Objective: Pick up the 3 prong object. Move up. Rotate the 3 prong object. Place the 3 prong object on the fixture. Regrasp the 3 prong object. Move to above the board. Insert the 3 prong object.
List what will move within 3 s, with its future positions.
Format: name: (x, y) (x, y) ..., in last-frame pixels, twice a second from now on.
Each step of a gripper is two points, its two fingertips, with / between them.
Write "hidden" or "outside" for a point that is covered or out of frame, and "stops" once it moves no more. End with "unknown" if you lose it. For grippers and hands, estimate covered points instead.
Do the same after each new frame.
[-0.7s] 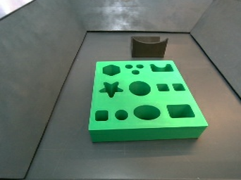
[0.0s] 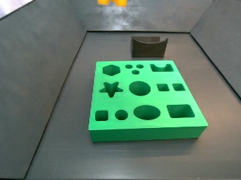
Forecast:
orange three-prong object: (112, 1) (127, 6) (132, 19) (136, 33) (135, 44) (136, 50) (136, 51)
gripper: outside outside (150, 18)/(135, 14) (144, 34)/(133, 28) (140, 47)/(133, 41) (141, 52)/(132, 45) (143, 60)/(133, 54)

